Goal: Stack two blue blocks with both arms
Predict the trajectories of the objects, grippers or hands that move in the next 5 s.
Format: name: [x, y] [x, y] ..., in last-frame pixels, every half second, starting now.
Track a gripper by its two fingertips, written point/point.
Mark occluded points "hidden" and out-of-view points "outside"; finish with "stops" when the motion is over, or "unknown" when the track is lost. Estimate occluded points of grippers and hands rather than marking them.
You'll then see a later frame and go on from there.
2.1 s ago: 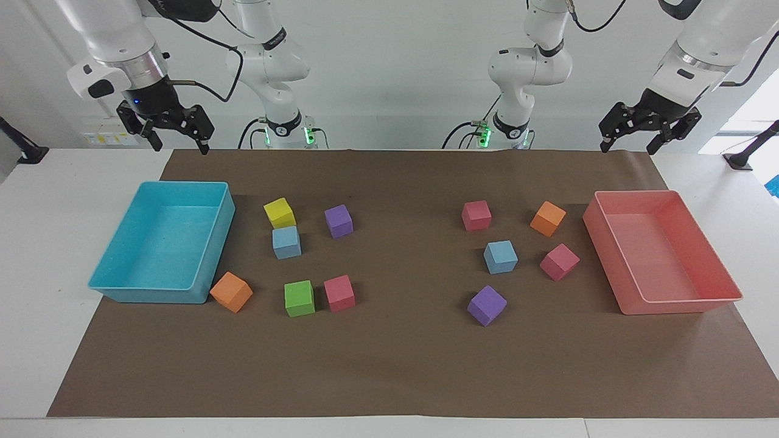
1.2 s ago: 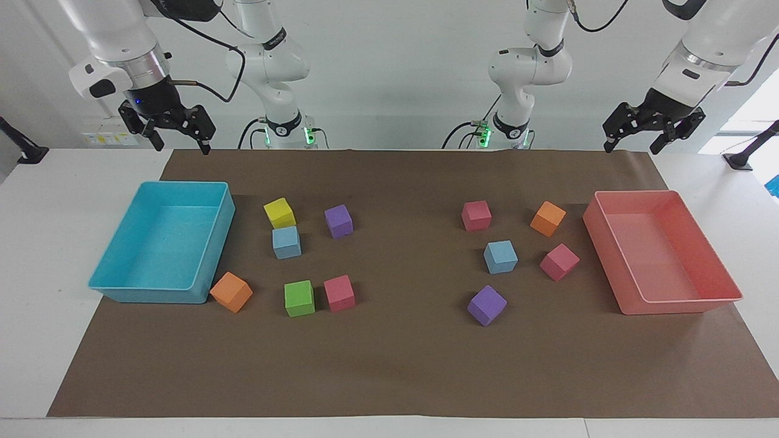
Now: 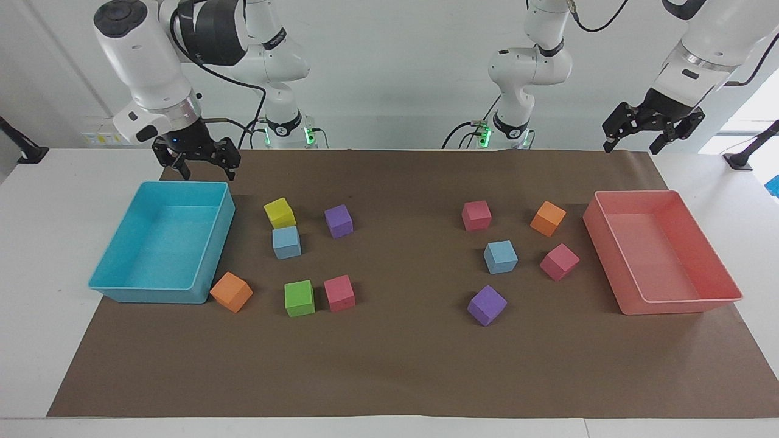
blue block: [286, 242] [286, 242] [286, 242] [286, 242] [286, 242] [286, 243] [284, 241] [280, 235] [319, 230] [366, 230] [395, 235]
robot's right gripper: [189, 177]/[230, 178] [219, 204]/[258, 199] [243, 229]/[278, 216] [266, 248]/[296, 230] [270, 249]/[299, 232] [272, 251]/[299, 235] [273, 250]/[295, 239] [266, 240]/[288, 231] [306, 232]/[329, 226] [357, 231]/[380, 227] [388, 237]/[410, 233]

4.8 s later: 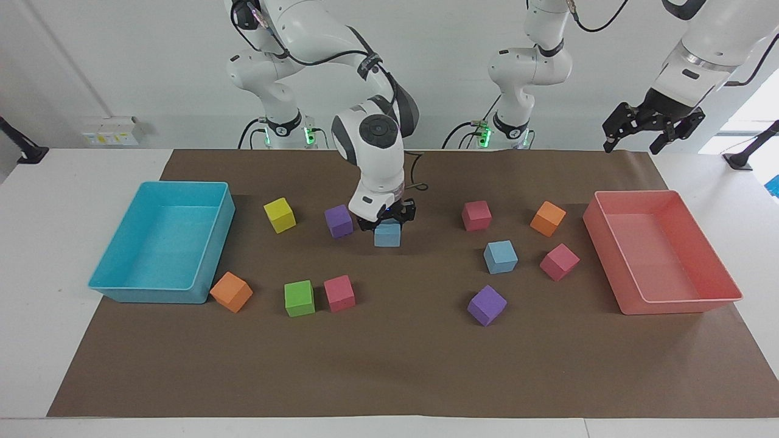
blue block: [387, 232] [403, 238] [413, 243] stops
robot's left gripper: [611, 149]/[654, 150] [611, 149]/[654, 150] [610, 149]/[653, 150] [610, 149]/[653, 150] [609, 149]/[653, 150] [609, 150]/[652, 151] [610, 152]/[654, 153] [601, 159]/[645, 160] [551, 193]/[592, 192] [516, 215]/[553, 214] [495, 234]/[529, 232]
robot's right gripper: [376, 235]/[398, 230] [396, 239]/[418, 236] [402, 246]/[423, 242] [400, 247]/[420, 242] [397, 249]/[421, 241] [388, 247]/[420, 238] [350, 229]/[388, 222] [297, 211]/[336, 209] [244, 199]/[285, 200] [232, 197]/[271, 193] [291, 223]/[323, 208]

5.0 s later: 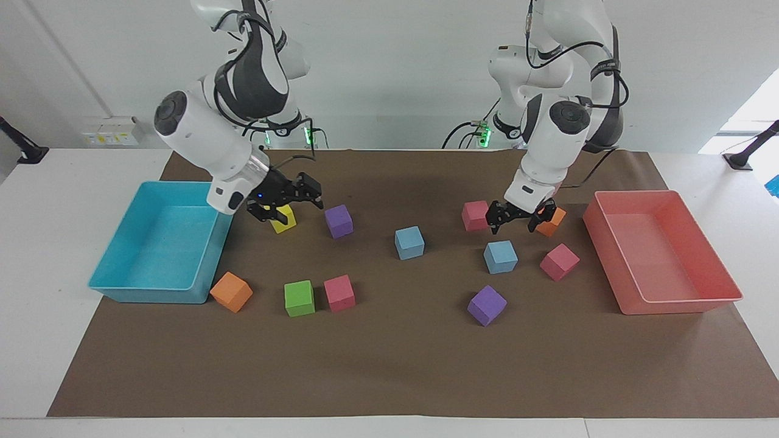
blue block: [500, 257] [500, 257] [500, 257] [500, 257] [501, 257] [502, 256] [501, 252] [485, 238] [443, 231] [418, 230] [412, 231]
robot's left gripper: [496, 233]/[530, 231] [488, 250]/[520, 247] [487, 255]/[519, 253] [488, 258]/[520, 256] [489, 260]/[520, 257] [488, 262]/[517, 259] [493, 258]/[513, 256] [476, 240]/[498, 236] [430, 235]/[452, 232] [403, 232]/[424, 230] [400, 234]/[421, 232]
robot's right gripper: [288, 221]/[320, 207] [351, 234]/[368, 226] [369, 240]/[369, 240] [375, 242]/[375, 242] [377, 242]/[377, 242] stops

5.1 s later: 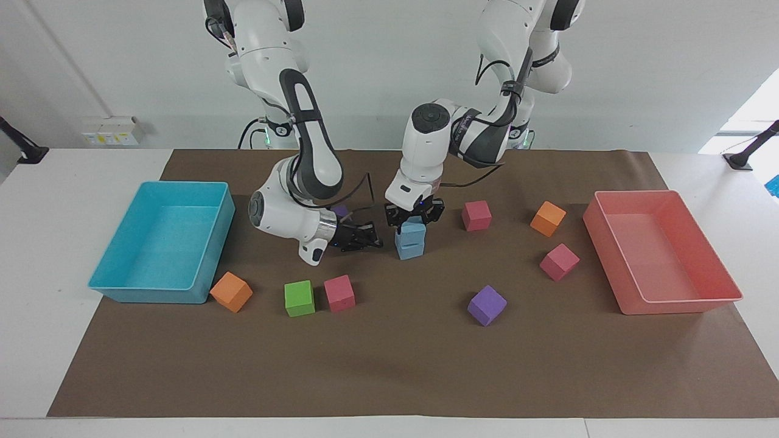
robot's left gripper: [400, 234]/[420, 231] [400, 233]/[420, 231] [401, 235]/[421, 233] [402, 236]/[422, 233] [402, 237]/[422, 234] [402, 236]/[422, 234] [402, 236]/[422, 234] [400, 236]/[422, 233] [395, 234]/[427, 230] [392, 230]/[425, 227] [421, 218]/[456, 217]

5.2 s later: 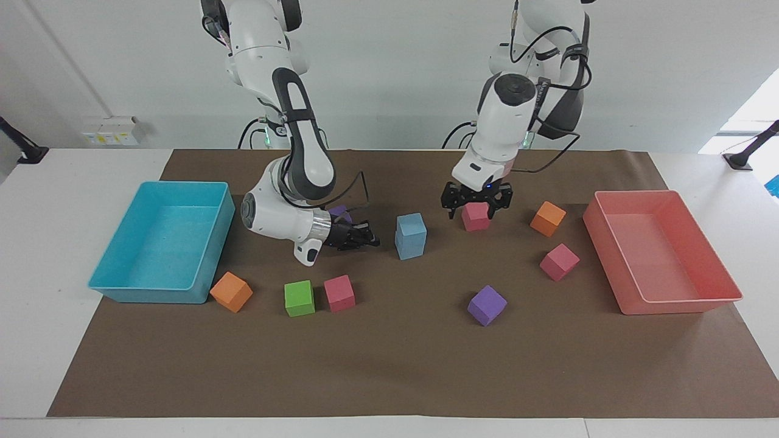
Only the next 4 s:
robot's left gripper: [451, 218]/[487, 218] [523, 212]/[561, 214] [584, 183]/[627, 186] [607, 163]/[653, 165] [595, 157]/[638, 160] stops
robot's right gripper: [378, 244]/[378, 244] [367, 244]/[367, 244] [322, 246]/[340, 240] [247, 248]/[285, 241] [192, 221]/[235, 218] [176, 160]/[222, 160] [176, 142]/[221, 144] [174, 141]/[218, 143] [181, 134]/[224, 136]

